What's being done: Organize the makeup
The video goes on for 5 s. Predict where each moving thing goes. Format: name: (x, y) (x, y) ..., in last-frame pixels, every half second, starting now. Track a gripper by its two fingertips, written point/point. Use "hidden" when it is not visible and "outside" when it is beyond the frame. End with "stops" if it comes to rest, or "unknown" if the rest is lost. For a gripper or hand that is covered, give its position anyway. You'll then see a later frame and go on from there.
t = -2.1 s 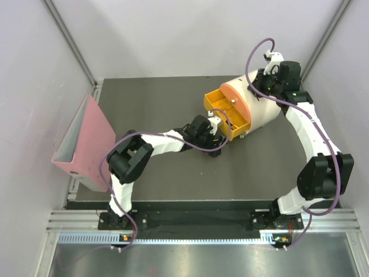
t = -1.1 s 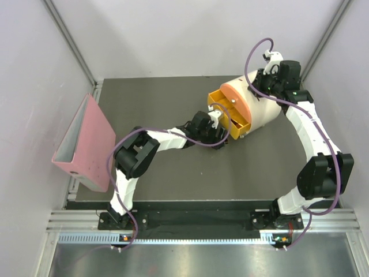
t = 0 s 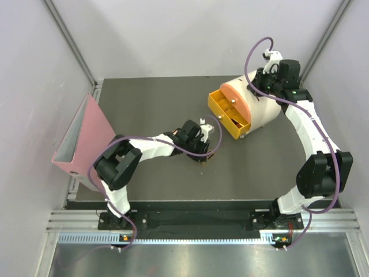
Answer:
yellow drawer: (231, 114) (231, 114) (231, 114) (231, 114) (231, 114) (231, 114) (231, 114) (231, 114) (231, 114) (234, 112) (239, 110)
black and gold lipstick: (207, 158) (206, 136) (215, 102) (220, 93) (220, 91) (223, 103) (228, 111) (229, 111) (229, 111) hidden hidden
robot's left gripper: (202, 158)/(206, 161) (203, 135)/(206, 137) (211, 106)/(215, 106) (216, 97)/(220, 94) (220, 96)/(223, 92) (220, 104)/(224, 101) (222, 103)/(230, 97) (198, 100)/(201, 97) (202, 121)/(202, 121) (216, 113)/(216, 113) (231, 109)/(231, 109)

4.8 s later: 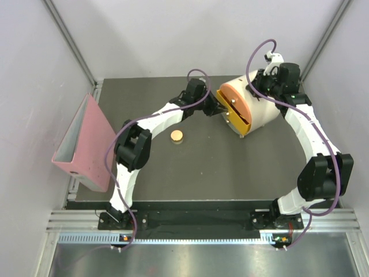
robot's left gripper: (227, 110)/(227, 110) (230, 109)/(231, 108) (210, 112)/(214, 106) (216, 123)/(220, 117) (223, 128)/(227, 121) (228, 125)/(230, 122) (229, 125)/(230, 122) (222, 128)/(222, 128) (219, 128)/(221, 123) (221, 127)/(224, 122) (225, 125)/(228, 120)

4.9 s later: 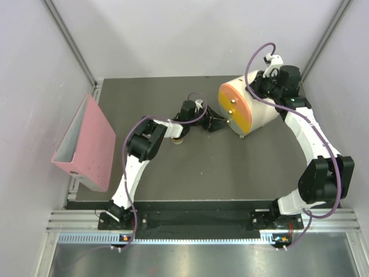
grey-green drawer: (237, 118) (237, 118) (237, 118) (233, 120) (227, 122) (224, 123) stops
robot's left gripper: (225, 126)/(227, 120) (228, 123)/(229, 120) (228, 123)/(229, 120) (222, 125)/(223, 123) (216, 129)/(218, 126) (211, 134)/(211, 133) (197, 137)/(204, 135) (168, 133)/(180, 134) (167, 138)/(179, 139) (171, 137)/(185, 137) (175, 139)/(184, 140)

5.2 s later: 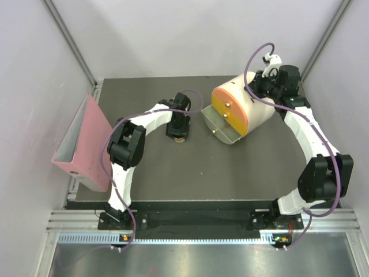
small round jar with gold lid: (179, 136) (187, 128) (208, 116) (215, 115) (216, 116) (216, 116) (216, 116) (225, 126) (228, 126) stops
robot's left gripper: (174, 138)/(185, 139) (178, 127)/(189, 127) (202, 118)/(212, 117) (212, 115)/(221, 113) (212, 118)/(222, 116) (214, 115)/(223, 113) (212, 116)/(223, 114) (211, 115)/(222, 113) (205, 110)/(213, 109) (202, 130)/(202, 130) (210, 129)/(210, 129)

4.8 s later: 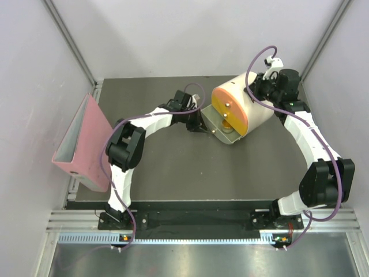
cream round makeup organizer: (244, 105) (244, 105) (246, 104) (253, 103) stops
yellow drawer: (235, 111) (235, 111) (238, 111) (243, 109) stops
grey-green drawer: (224, 123) (225, 122) (229, 121) (234, 118) (234, 118) (234, 118) (234, 118) (234, 118) (237, 118) stops
robot's left gripper: (208, 131)/(208, 131) (213, 128)/(213, 128) (219, 127)/(219, 127) (225, 119)/(225, 119) (223, 113)/(223, 113) (216, 124)/(217, 123) (219, 126)/(221, 125) (223, 128)/(225, 126) (228, 126)/(230, 124) (232, 127)/(234, 125) (226, 129)/(229, 127)
robot's right gripper: (244, 91)/(244, 91) (244, 91)/(244, 91) (244, 90)/(244, 90) (243, 89)/(243, 89) (245, 87)/(245, 87) (258, 84)/(258, 84) (263, 86)/(264, 86) stops

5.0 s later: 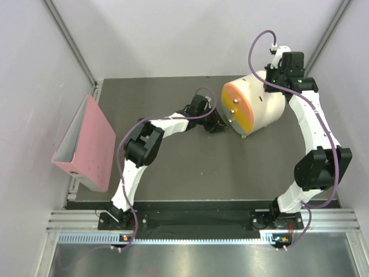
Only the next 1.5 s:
robot's left gripper: (224, 129)/(228, 127) (191, 111)/(208, 106) (169, 117)/(188, 113) (146, 122)/(163, 116)
robot's right gripper: (264, 85)/(264, 85) (263, 86)/(263, 86) (225, 94)/(238, 90) (202, 116)/(221, 109)

